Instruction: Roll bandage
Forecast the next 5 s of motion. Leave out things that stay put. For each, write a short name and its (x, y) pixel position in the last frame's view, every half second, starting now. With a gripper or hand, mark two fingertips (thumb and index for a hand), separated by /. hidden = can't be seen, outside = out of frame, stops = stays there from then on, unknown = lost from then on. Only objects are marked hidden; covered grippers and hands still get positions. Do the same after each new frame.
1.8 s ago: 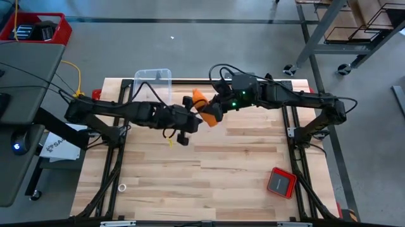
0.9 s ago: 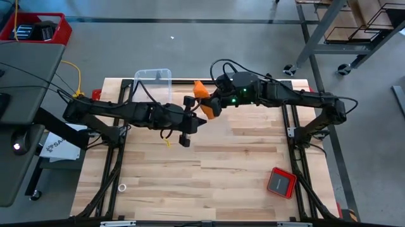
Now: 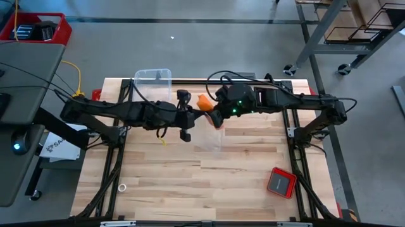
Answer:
orange bandage roll: (210, 112) (209, 115) (211, 117) (209, 109) (208, 102) (211, 93) (213, 94) (218, 99) (224, 103) stops
clear plastic bag: (208, 131) (207, 129) (204, 127) (204, 119) (204, 112) (205, 108) (204, 105) (208, 107) (215, 110) (220, 110) (224, 110)
robot's left gripper: (205, 110)/(205, 110) (204, 105)/(204, 105) (203, 105)/(203, 105) (204, 96)/(204, 96) (206, 92)/(206, 92) (203, 86)/(203, 86) (203, 81)/(203, 81) (214, 90)/(214, 90) (218, 86)/(218, 86) (221, 88)/(221, 88) (221, 89)/(221, 89)
robot's right gripper: (205, 114)/(206, 113) (204, 118)/(205, 117) (206, 125)/(208, 118) (207, 117)/(209, 109) (204, 106)/(206, 101) (206, 99)/(208, 94) (211, 98)/(212, 92) (216, 112)/(216, 104) (226, 110)/(225, 101) (229, 101)/(228, 92) (230, 94)/(228, 85)

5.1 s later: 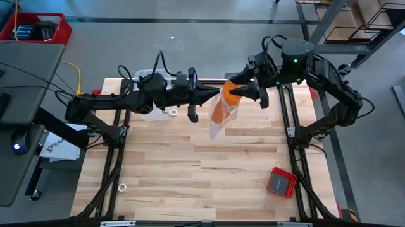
orange bandage roll: (226, 102) (215, 104) (187, 108) (181, 105) (181, 104) (184, 103) (184, 103) (188, 105) (195, 102) (201, 98) (205, 96)
clear plastic bag: (223, 110) (209, 109) (184, 109) (177, 105) (178, 103) (180, 103) (180, 103) (187, 110) (195, 105) (203, 100) (207, 96)
robot's left gripper: (220, 89)/(220, 89) (213, 89)/(213, 89) (188, 91)/(188, 91) (182, 83)/(182, 83) (183, 83)/(183, 83) (185, 83)/(185, 83) (185, 82)/(185, 82) (193, 84)/(191, 87) (173, 71)/(174, 77) (187, 86)/(187, 94) (177, 85)/(175, 93)
robot's right gripper: (230, 92)/(228, 83) (234, 86)/(232, 76) (227, 101)/(221, 90) (205, 102)/(199, 90) (205, 111)/(198, 99) (203, 108)/(196, 97) (200, 103)/(196, 97) (207, 100)/(207, 100) (224, 91)/(224, 91) stops

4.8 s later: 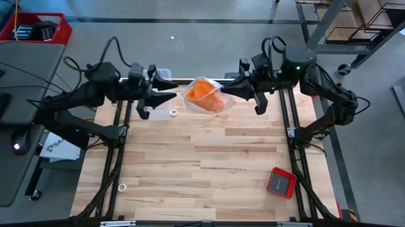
orange bandage roll: (205, 96) (205, 96) (204, 96) (204, 96) (203, 97) (202, 98) (201, 99) (198, 101) (178, 92) (153, 81) (156, 86)
clear plastic bag: (208, 96) (207, 96) (207, 96) (206, 96) (205, 98) (204, 100) (203, 101) (201, 101) (181, 94) (152, 87) (154, 92)
robot's left gripper: (180, 85)/(179, 94) (182, 86)/(181, 94) (181, 90)/(178, 99) (185, 89)/(182, 97) (186, 86)/(184, 94) (186, 90)/(186, 91) (178, 85)/(178, 85) (183, 94)/(183, 94) (148, 76)/(148, 76) (132, 73)/(132, 73) (135, 76)/(135, 76)
robot's right gripper: (221, 89)/(221, 89) (221, 90)/(221, 90) (221, 90)/(221, 90) (221, 90)/(221, 90) (221, 90)/(221, 90) (221, 92)/(221, 92) (225, 93)/(225, 93) (227, 96)/(227, 96) (201, 87)/(201, 87) (160, 75)/(160, 75) (157, 80)/(159, 80)

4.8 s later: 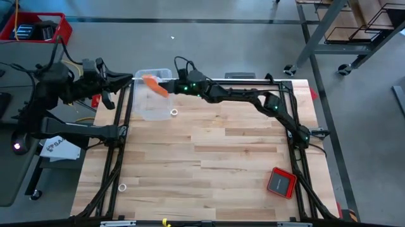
orange bandage roll: (156, 86) hidden hidden hidden hidden hidden (202, 137) (206, 148) (209, 148) stops
clear plastic bag: (154, 92) (153, 93) (153, 93) (153, 93) (163, 84) (184, 108) (202, 130) (205, 141) stops
clear plastic container: (153, 94) (153, 94) (153, 94) (153, 94) (164, 82) (183, 108) (200, 131) (203, 141) stops
small white tape roll: (173, 113) (173, 113) (173, 113) (173, 113) (184, 113) stops
robot's left gripper: (134, 74)/(134, 74) (138, 84)/(138, 84) (157, 107)/(159, 113) (166, 110)/(168, 117) (181, 102)/(181, 102) (180, 127)/(179, 128) (177, 155)/(177, 155) (181, 160)/(178, 162) (177, 134)/(175, 141) (169, 139)/(169, 139) (179, 143)/(179, 143)
robot's right gripper: (159, 82)/(159, 82) (158, 79)/(160, 77) (190, 66)/(192, 62) (236, 69)/(238, 62) (262, 71)/(265, 64) (261, 74)/(265, 67) (254, 76)/(259, 68) (251, 76)/(255, 70) (264, 95)/(269, 91) (246, 130)/(246, 129) (233, 131)/(233, 131)

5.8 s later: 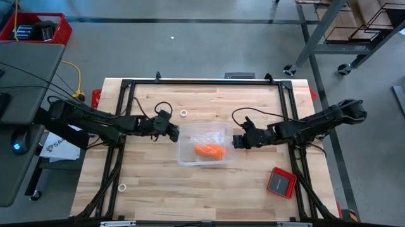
robot's left gripper: (181, 128)/(181, 128) (165, 136)/(165, 136) (171, 143)/(171, 143) (164, 134)/(164, 134) (164, 136)/(164, 136) (165, 135)/(165, 135) (165, 135)/(165, 135) (165, 135)/(165, 135) (165, 135)/(165, 135) (165, 135)/(165, 135) (159, 132)/(159, 132)
robot's right gripper: (231, 143)/(231, 143) (231, 147)/(231, 147) (233, 155)/(233, 155) (246, 131)/(246, 131) (248, 120)/(248, 120) (252, 121)/(252, 121) (250, 123)/(250, 123) (249, 133)/(249, 133) (255, 122)/(255, 122) (254, 131)/(254, 131) (254, 135)/(254, 135)

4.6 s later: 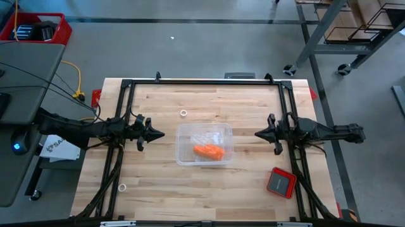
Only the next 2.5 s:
human hand: outside outside outside outside (1, 157)/(13, 145) (6, 150)/(18, 134)

